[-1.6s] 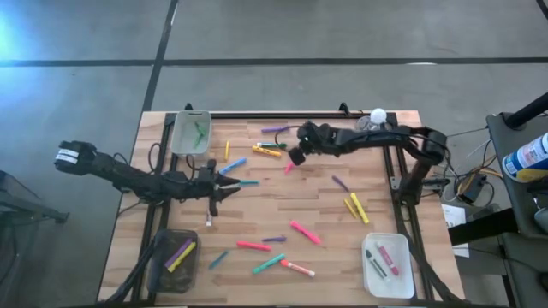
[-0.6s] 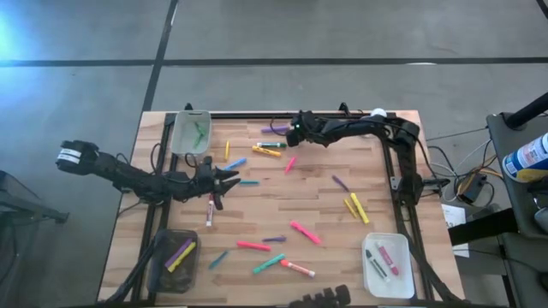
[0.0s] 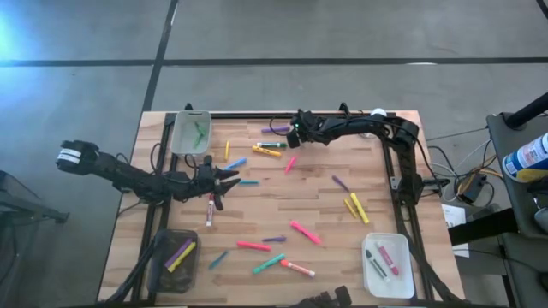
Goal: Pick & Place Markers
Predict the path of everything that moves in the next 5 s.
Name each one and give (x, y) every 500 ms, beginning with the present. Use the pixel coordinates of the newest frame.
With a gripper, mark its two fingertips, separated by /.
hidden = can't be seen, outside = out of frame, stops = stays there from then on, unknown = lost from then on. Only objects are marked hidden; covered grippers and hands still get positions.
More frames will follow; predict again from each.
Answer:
small red-orange marker: hidden hidden (268, 171) (259, 179) (248, 190) (245, 188) (242, 169) (239, 151) hidden hidden hidden
robot's left gripper: (239, 173)/(241, 179) (240, 171)/(242, 177) (241, 171)/(243, 177) (242, 185)/(241, 192) (242, 185)/(242, 191) (243, 186)/(243, 187) (242, 178)/(242, 180) (231, 142)/(232, 143) (201, 121)/(202, 121) (194, 125)/(196, 126) (192, 125)/(196, 128)
robot's right gripper: (303, 133)/(306, 132) (304, 138)/(306, 137) (275, 171)/(276, 169) (263, 191)/(263, 188) (256, 194)/(256, 192) (253, 193)/(253, 191) (254, 194)/(255, 188) (261, 199)/(262, 190) stops

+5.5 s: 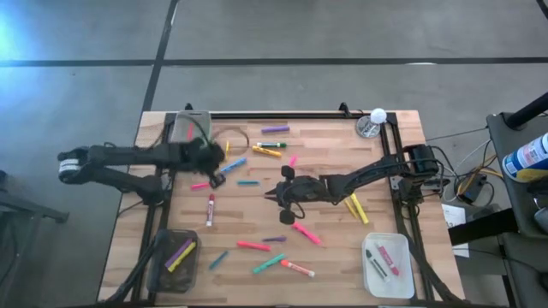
small pink marker: (201, 186) (201, 186) (201, 186) (201, 186) (201, 186) (200, 181) (199, 178) stops
robot's left gripper: (218, 163)/(218, 163) (216, 184)/(216, 184) (213, 180)/(215, 185) (211, 179)/(213, 184) (211, 180)/(212, 184) (211, 179)/(212, 180) (216, 169)/(216, 169) (203, 173)/(205, 177) (206, 176)/(206, 180) (206, 179)/(206, 179) (214, 163)/(214, 163)

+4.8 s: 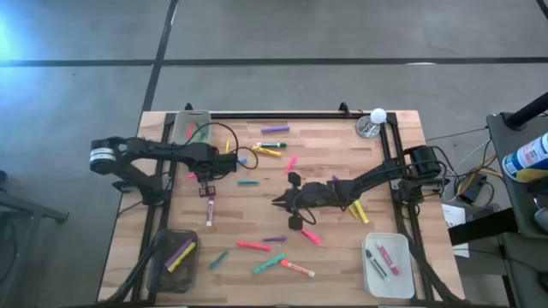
small pink marker: (197, 175) hidden (229, 144) hidden hidden hidden hidden (228, 143) stops
robot's left gripper: (205, 174)/(205, 175) (216, 129)/(216, 129) (214, 125)/(214, 125) (224, 141)/(225, 142) (226, 147)/(229, 152) (229, 148)/(231, 153) (230, 150)/(231, 152) (221, 144)/(221, 145) (198, 122)/(199, 123) (190, 127)/(192, 127) (190, 125)/(191, 126)

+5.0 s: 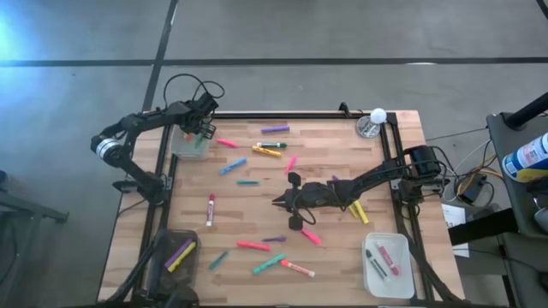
large pink highlighter: (306, 233) (306, 233) (306, 233) (306, 233) (306, 233) (306, 233) (306, 233) (306, 232) (303, 228) (288, 214) (268, 199)
robot's left gripper: (190, 125)/(191, 126) (187, 125)/(191, 127) (215, 132)/(218, 134) (240, 156)/(240, 157) (239, 160)/(239, 160) (240, 163)/(240, 163) (239, 164)/(239, 164) (239, 166)/(239, 166) (239, 167)/(239, 167) (242, 179)/(242, 180) (243, 188)/(242, 195)
robot's right gripper: (272, 203)/(272, 202) (272, 203)/(272, 202) (272, 203)/(272, 202) (271, 202)/(271, 201) (269, 207)/(269, 206) (282, 224)/(283, 220) (296, 254)/(297, 243) (307, 243)/(312, 233) (315, 240)/(317, 235) (294, 220)/(295, 216) (277, 204)/(278, 201)

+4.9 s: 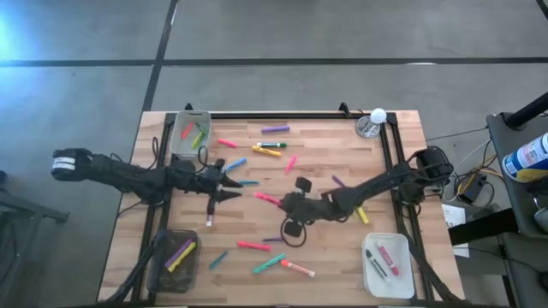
large pink highlighter: (270, 199) (263, 196) (259, 194) (258, 195) (258, 196) (256, 195) (256, 194) (251, 195) (216, 219) (180, 249) (176, 258)
robot's left gripper: (243, 186)/(242, 193) (243, 189)/(242, 196) (244, 186)/(243, 194) (246, 186)/(244, 194) (247, 187)/(245, 194) (248, 189)/(247, 194) (247, 190)/(247, 194) (246, 189)/(246, 193) (216, 217)/(216, 221) (177, 249)/(177, 253) (170, 257)/(171, 263)
robot's right gripper: (279, 206)/(280, 202) (270, 203)/(271, 199) (268, 200)/(269, 197) (267, 201)/(268, 198) (267, 202)/(267, 198) (264, 202)/(265, 198) (264, 204)/(265, 197) (272, 207)/(274, 197) (277, 213)/(278, 203) stops

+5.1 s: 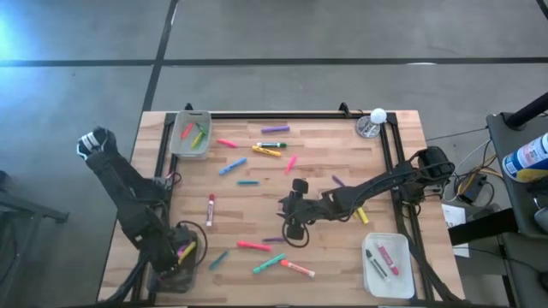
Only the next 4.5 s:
robot's left gripper: (169, 257)/(171, 263) (184, 252)/(183, 259) (241, 223)/(241, 224) (238, 180)/(238, 181) (239, 180)/(239, 181) (239, 180)/(239, 181) (239, 182)/(239, 182) (239, 182)/(239, 183) (239, 182)/(239, 183) (239, 175)/(239, 178)
robot's right gripper: (277, 213)/(279, 203) (277, 213)/(279, 203) (274, 213)/(276, 203) (277, 190)/(282, 182) (278, 171)/(286, 162) (280, 155)/(288, 146) (277, 158)/(283, 149) (274, 163)/(279, 154) (274, 161)/(277, 157) (275, 165)/(276, 163)

